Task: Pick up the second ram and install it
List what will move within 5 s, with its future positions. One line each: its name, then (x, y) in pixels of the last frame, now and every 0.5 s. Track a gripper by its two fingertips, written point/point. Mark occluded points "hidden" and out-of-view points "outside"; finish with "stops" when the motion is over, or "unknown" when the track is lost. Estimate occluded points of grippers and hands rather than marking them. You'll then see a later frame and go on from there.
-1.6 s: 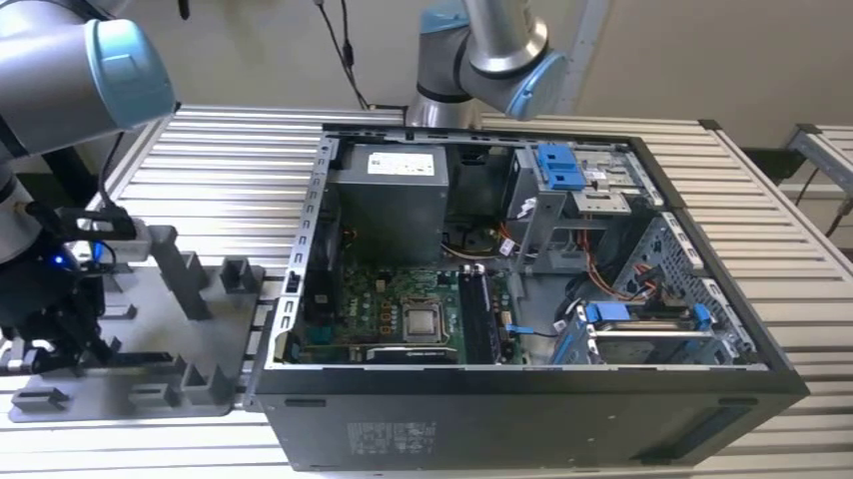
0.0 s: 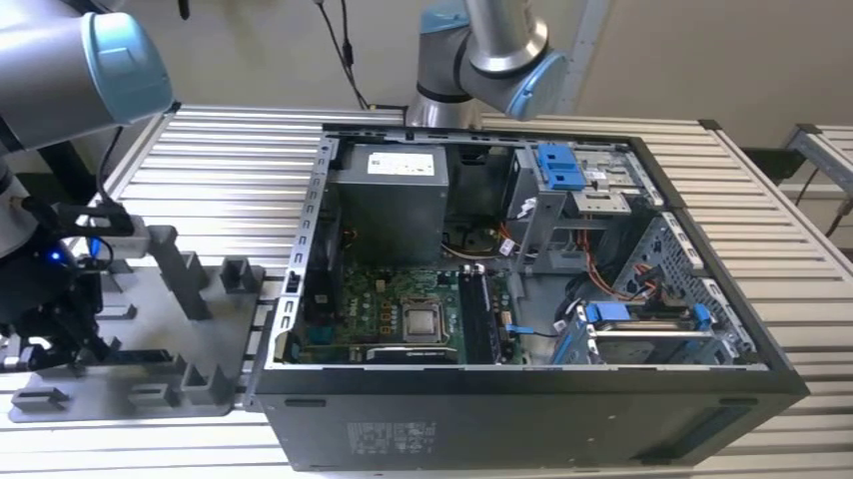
RAM stick: (103, 358) (101, 357) (101, 356) (101, 355) (100, 355) (98, 354) (96, 351) (94, 348) (91, 345) (88, 342) (85, 339)
gripper: (97, 365)/(96, 368) (97, 364)/(95, 368) (96, 364)/(94, 367) (95, 363)/(94, 366) (95, 363)/(93, 366) (94, 362)/(92, 365) (92, 360)/(90, 363) (88, 356)/(86, 360) (85, 353)/(83, 357) (82, 350)/(80, 354) (78, 347)/(77, 350)

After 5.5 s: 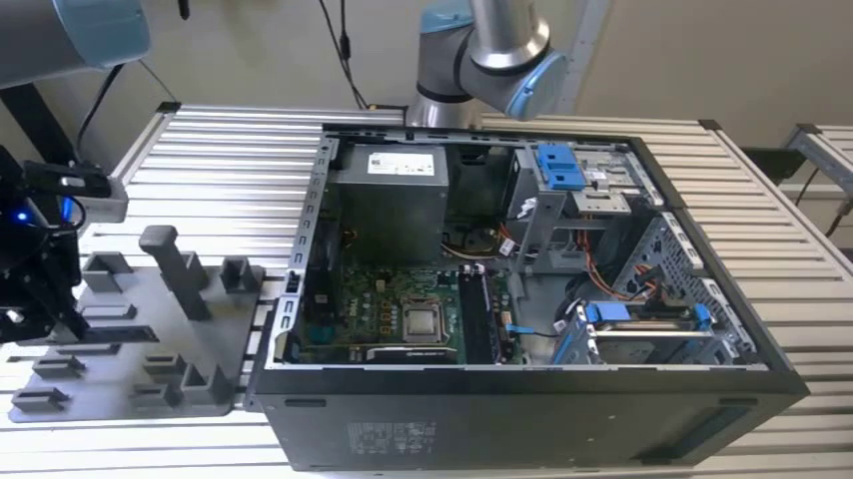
RAM stick: (83, 335) (79, 332) (76, 329) (74, 326) (72, 324) (70, 322) (67, 318) (63, 314) (55, 306) (46, 297) (37, 288)
gripper: (75, 343)/(74, 347) (73, 340)/(71, 344) (70, 338)/(69, 341) (68, 335)/(66, 339) (66, 334)/(65, 337) (64, 331)/(62, 335) (59, 327)/(58, 331) (54, 322)/(52, 326) (47, 315)/(45, 319) (37, 305)/(35, 309) (28, 297)/(26, 300)

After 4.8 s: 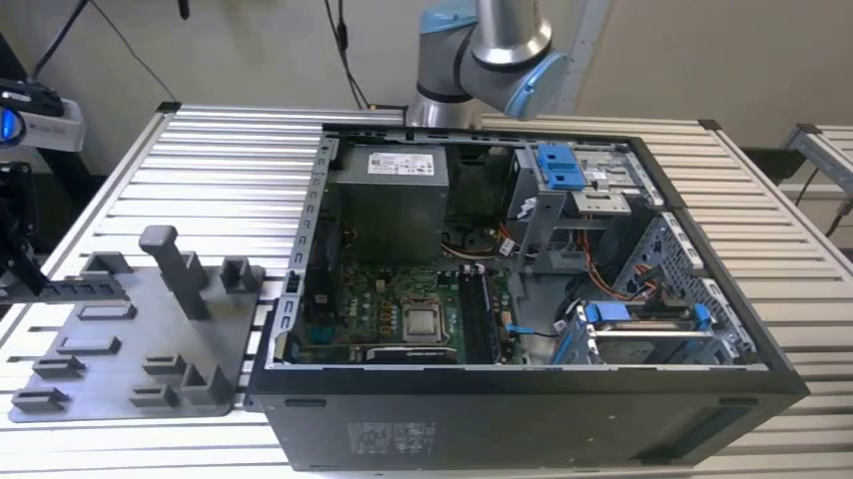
RAM stick: (40, 291) (32, 283) (24, 274) (17, 267) (11, 261) (5, 257) (2, 254) (1, 251) (0, 247) stops
gripper: (31, 300)/(29, 304) (23, 292)/(21, 296) (14, 283)/(12, 287) (6, 275)/(4, 279) (0, 270)/outside outside outside outside outside outside outside

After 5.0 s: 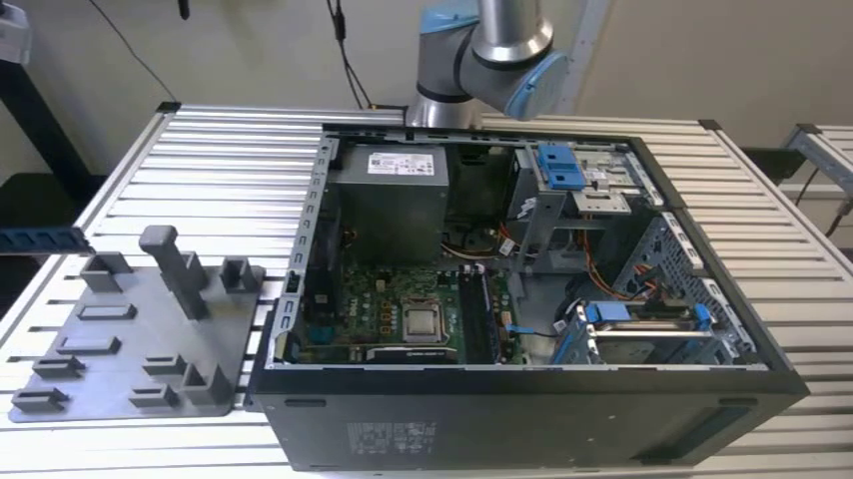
RAM stick: (0, 241) (0, 235) (0, 228) (0, 220) (0, 210) (0, 200) stops

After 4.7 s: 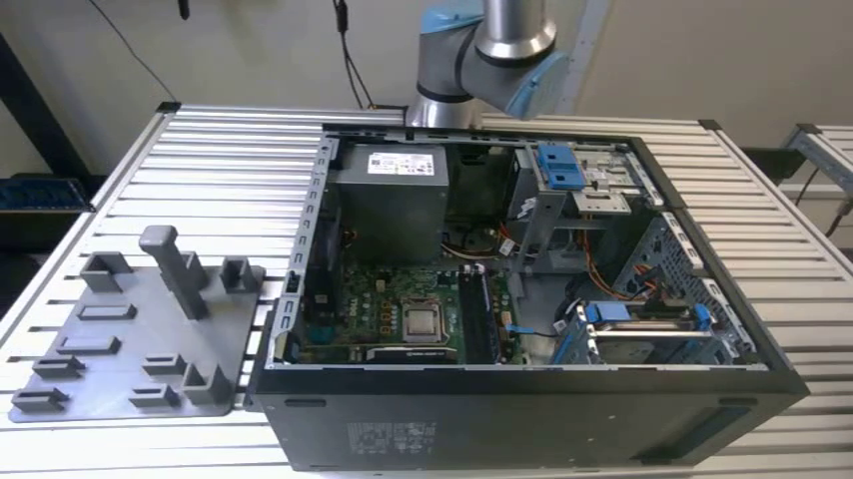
RAM stick: (0, 196) (4, 196) (15, 196) (31, 196) (48, 196) (65, 196) (83, 196) (100, 196) (118, 196) (135, 196) (155, 196)
gripper: outside outside (2, 202)/outside (20, 202)/(17, 206) (38, 202)/(35, 205) (56, 201)/(53, 205) (74, 201)/(71, 205) (91, 201)/(89, 204) (108, 200)/(106, 204) (125, 200)/(123, 204) (145, 200)/(143, 203)

